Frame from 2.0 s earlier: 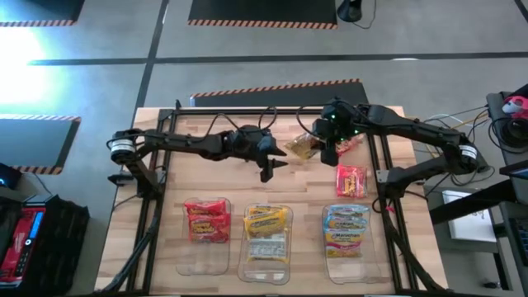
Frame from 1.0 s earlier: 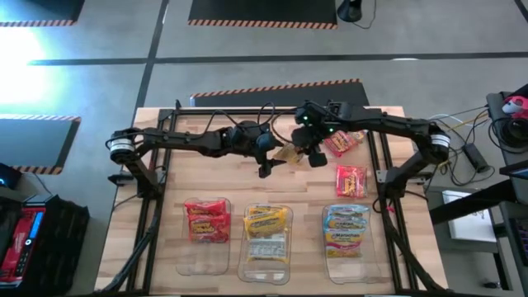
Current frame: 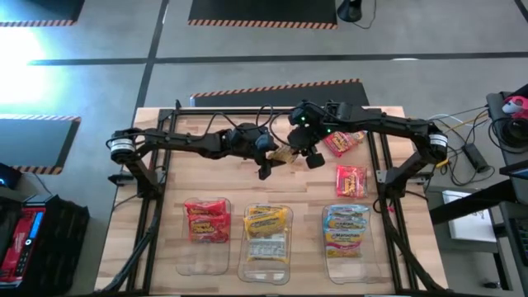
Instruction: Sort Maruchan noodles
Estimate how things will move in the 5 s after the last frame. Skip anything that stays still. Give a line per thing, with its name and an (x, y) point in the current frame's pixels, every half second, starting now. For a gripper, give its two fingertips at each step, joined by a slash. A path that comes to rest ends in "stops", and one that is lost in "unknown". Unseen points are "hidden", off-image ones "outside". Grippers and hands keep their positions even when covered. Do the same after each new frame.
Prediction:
yellow noodle packet: (284, 153) (283, 151) (283, 149) (282, 147) (262, 118) (263, 115) (268, 123) (274, 124) (275, 124) (275, 127) (282, 127)
robot's left gripper: (284, 152)/(286, 163) (284, 155)/(285, 161) (285, 158)/(286, 163) (278, 149)/(280, 154) (263, 125)/(265, 129) (265, 119)/(266, 123) (271, 133)/(272, 137) (277, 131)/(278, 135) (279, 132)/(280, 136) (279, 133)/(280, 139) (275, 128)/(276, 134)
robot's right gripper: (293, 154)/(290, 148) (296, 156)/(294, 149) (312, 151)/(311, 141) (306, 151)/(308, 143) (287, 136)/(290, 130) (285, 128)/(286, 121) (285, 133)/(284, 125) (285, 135)/(284, 128) (284, 137)/(283, 131) (284, 138)/(283, 133) (290, 133)/(289, 129)

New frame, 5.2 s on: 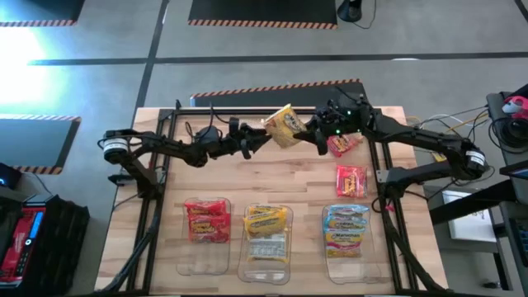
yellow noodle packet: (285, 127) (289, 175) (281, 210) (266, 234) (265, 240) stops
red noodle packet: (351, 181) (351, 181) (351, 181) (351, 181) (351, 181) (351, 181) (351, 181) (351, 181) (351, 181) (348, 180) (332, 172)
robot's left gripper: (270, 129)/(271, 134) (258, 129)/(261, 131) (261, 132)/(263, 133) (258, 139)/(256, 141) (249, 143)/(245, 145) (245, 150)/(242, 152) (246, 148)/(242, 150) (250, 135)/(245, 139) (257, 119)/(257, 124) (257, 109)/(259, 115) (256, 108)/(259, 113)
robot's right gripper: (294, 136)/(294, 131) (300, 176)/(299, 173) (295, 213)/(294, 208) (279, 239)/(279, 233) (275, 247)/(275, 240) (271, 239)/(272, 230) (281, 202)/(283, 192) (310, 180)/(313, 171) (344, 190)/(348, 182) (356, 193)/(357, 185) (323, 181)/(324, 174)

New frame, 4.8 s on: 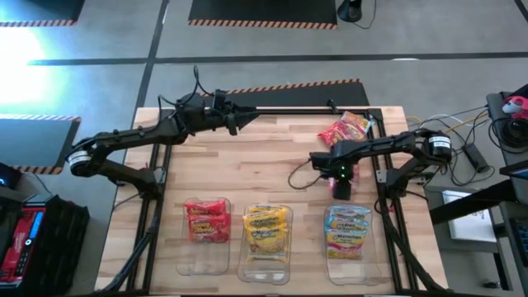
red noodle packet: (344, 177) (313, 165) (295, 158) (294, 158) (279, 156) (275, 156) (275, 154) (274, 153) (272, 151) (269, 149) (268, 148)
robot's left gripper: (256, 108)/(259, 113) (256, 109)/(259, 113) (250, 130)/(256, 133) (255, 141)/(261, 143) (255, 141)/(261, 144) (254, 143)/(260, 146) (251, 148)/(257, 151) (249, 154)/(255, 156) (248, 150)/(254, 151) (245, 148)/(252, 149) (254, 148)/(260, 149)
robot's right gripper: (344, 189)/(345, 182) (283, 156)/(286, 150) (296, 160)/(299, 155) (299, 164)/(303, 162) (287, 162)/(290, 159) (283, 160)/(286, 158) (283, 163)/(286, 161) (284, 165)/(287, 163) (284, 165)/(287, 163) (274, 155)/(277, 153) (273, 156)/(276, 154)

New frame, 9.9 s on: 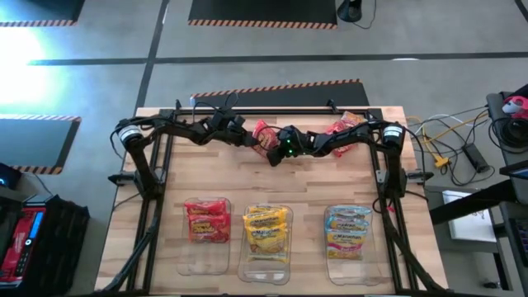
red noodle packet: (265, 139) (265, 140) (265, 142) (260, 157) (249, 187) (210, 216) (210, 222) (210, 227) (210, 232) (206, 246) (205, 249)
robot's left gripper: (256, 143)/(260, 143) (257, 143)/(259, 143) (256, 144)/(257, 144) (254, 153)/(255, 153) (241, 186)/(241, 187) (202, 215)/(202, 217) (194, 225)/(194, 227) (199, 229)/(199, 232) (201, 232)/(201, 235) (199, 230)/(199, 237) (213, 206)/(214, 214)
robot's right gripper: (270, 151)/(273, 148) (270, 152)/(273, 150) (280, 151)/(283, 148) (286, 148)/(289, 145) (290, 148)/(293, 145) (288, 153)/(291, 150) (287, 156)/(290, 154) (288, 155)/(291, 153) (288, 155)/(291, 152) (291, 157)/(294, 154) (307, 147)/(311, 145)

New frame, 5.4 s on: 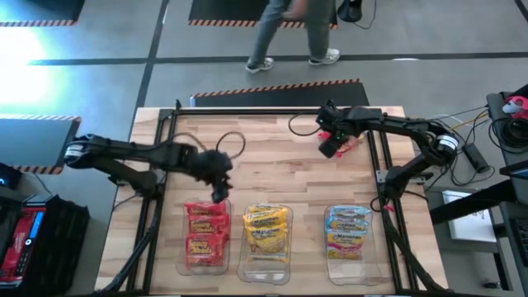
red noodle packet: (338, 139) (338, 140) (329, 144) (308, 151) (294, 153) (294, 154) (293, 154) (291, 151) stops
robot's left gripper: (229, 180)/(231, 187) (257, 162)/(260, 168) (260, 140)/(263, 145) (260, 134)/(264, 138) (262, 149)/(266, 150) (266, 153)/(270, 154) (267, 153)/(272, 153) (268, 152)/(272, 152) (274, 151)/(278, 150) (278, 150)/(282, 149) (284, 151)/(288, 150)
robot's right gripper: (333, 144)/(336, 141) (340, 140)/(343, 136) (337, 151)/(340, 147) (304, 158)/(306, 155) (301, 148)/(303, 144) (305, 149)/(306, 144) (305, 150)/(306, 146) (304, 153)/(305, 150) (301, 154)/(303, 151) (299, 157)/(300, 154) (298, 160)/(299, 156)

